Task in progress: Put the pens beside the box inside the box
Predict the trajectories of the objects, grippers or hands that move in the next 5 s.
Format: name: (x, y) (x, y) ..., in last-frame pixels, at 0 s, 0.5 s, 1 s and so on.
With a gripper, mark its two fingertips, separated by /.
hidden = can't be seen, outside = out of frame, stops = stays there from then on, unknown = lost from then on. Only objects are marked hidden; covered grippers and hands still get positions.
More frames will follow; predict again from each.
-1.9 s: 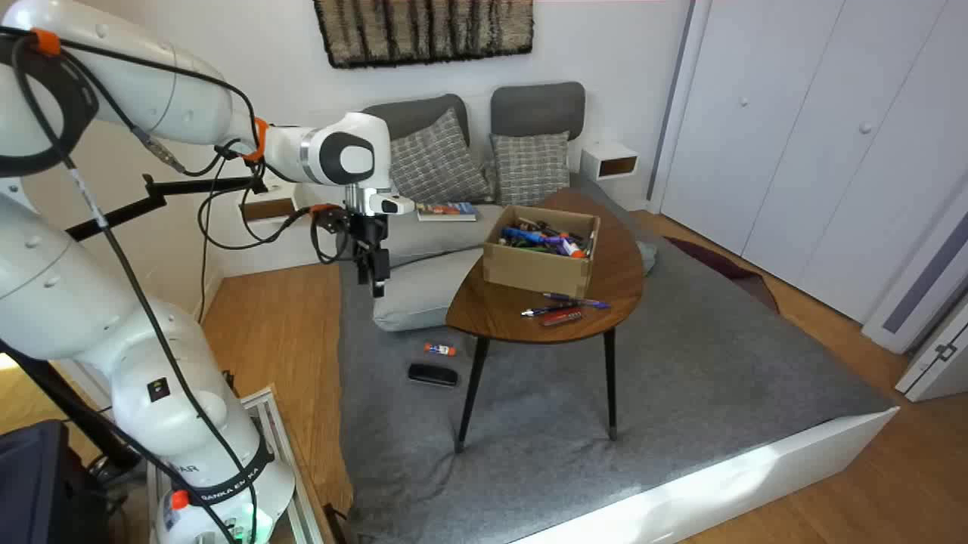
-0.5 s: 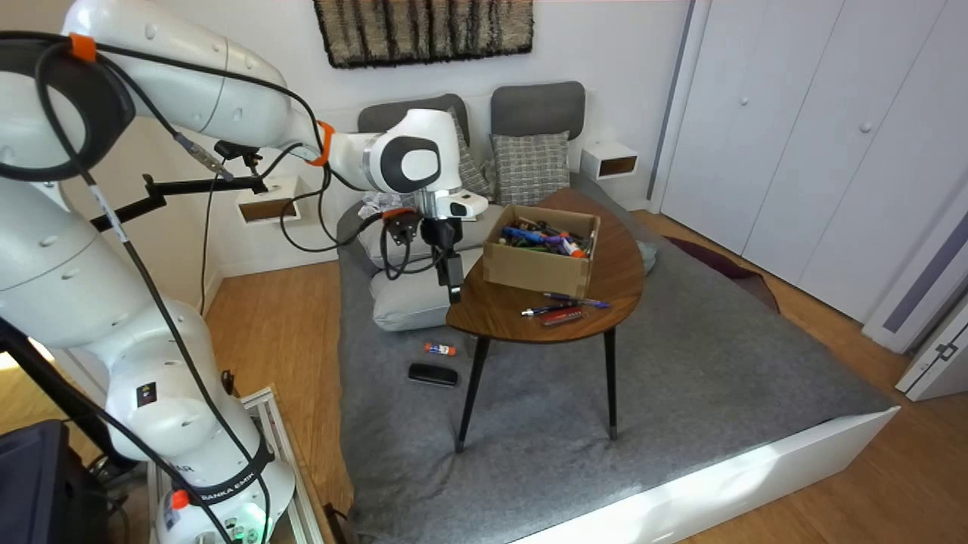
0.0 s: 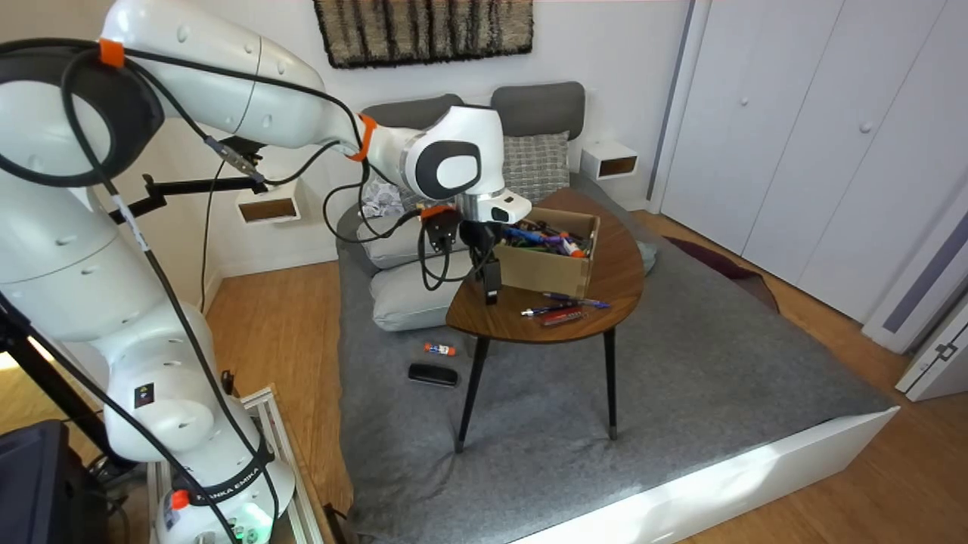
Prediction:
dark blue pen with silver tip: (551, 310) (551, 310) (551, 310) (551, 310) (551, 310) (558, 298) (571, 273) (581, 231) (556, 213) (542, 227) (541, 237)
gripper: (492, 304)/(482, 282) (502, 312)/(492, 289) (517, 322)/(509, 295) (527, 326)/(521, 305) (534, 322)/(529, 308) (533, 316)/(531, 310) (545, 300)/(542, 294) (562, 244)/(559, 239) (535, 223)/(532, 218) (525, 233)/(519, 224) (547, 229)/(531, 207)

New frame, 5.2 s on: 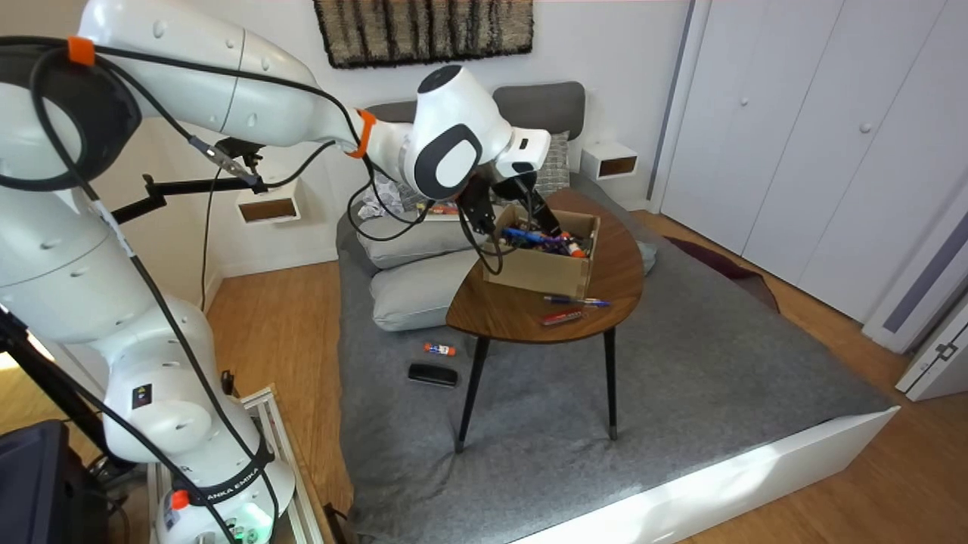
red pen: (561, 319) (561, 319) (561, 319) (561, 319) (561, 319) (568, 318) (580, 302) (607, 245) (576, 206) (545, 208) (526, 215)
gripper: (557, 234)/(538, 212) (558, 271)/(539, 246) (556, 314)/(539, 286) (556, 336)/(543, 313) (560, 335)/(551, 317) (558, 328)/(553, 319) (569, 311)/(565, 304) (597, 257)/(593, 251) (568, 219)/(563, 215) (522, 216)/(516, 213) (519, 225)/(512, 222)

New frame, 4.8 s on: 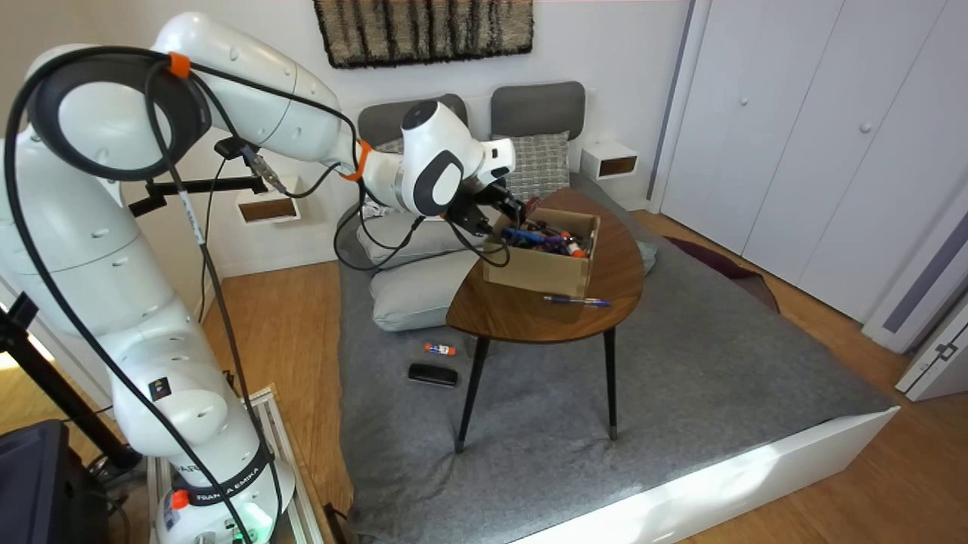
red pen: (526, 210) (525, 221) (528, 231) (528, 231) (528, 231) hidden hidden hidden hidden hidden hidden
gripper: (522, 221)/(515, 218) (518, 226)/(511, 224) (534, 223)/(513, 214) (570, 249)/(547, 233) (565, 277)/(550, 256) (562, 304)/(550, 280) (562, 320)/(554, 293) (565, 323)/(558, 295) (565, 317)/(559, 290) (566, 314)/(561, 299) (569, 308)/(567, 305)

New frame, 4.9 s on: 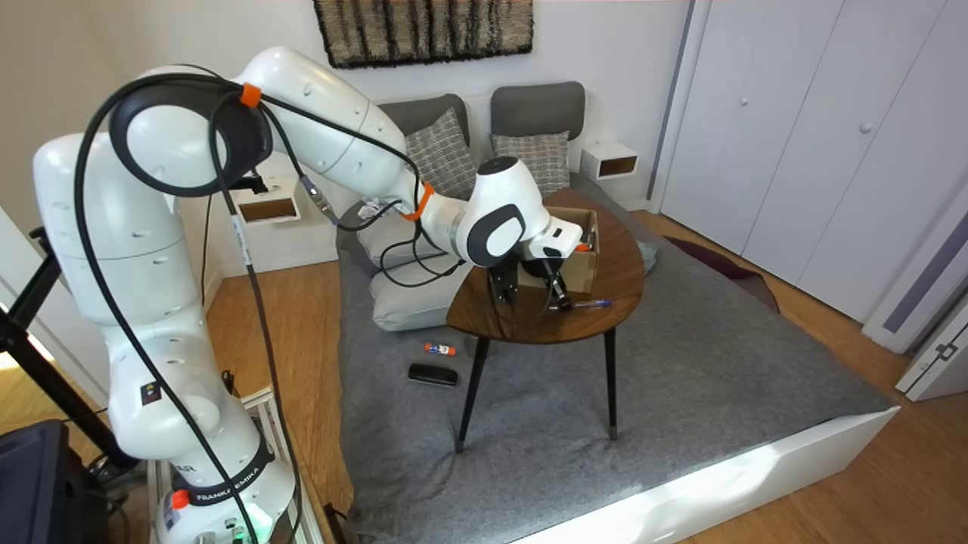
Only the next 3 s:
grey pen with blue cap: (579, 305) (593, 250) (599, 200) (558, 215) (551, 232) stops
gripper: (567, 308)/(565, 305) (609, 278)/(607, 275) (586, 210)/(582, 208) (546, 219)/(543, 217) (538, 229)/(525, 217) (514, 218)/(493, 195) (481, 250)/(463, 223)

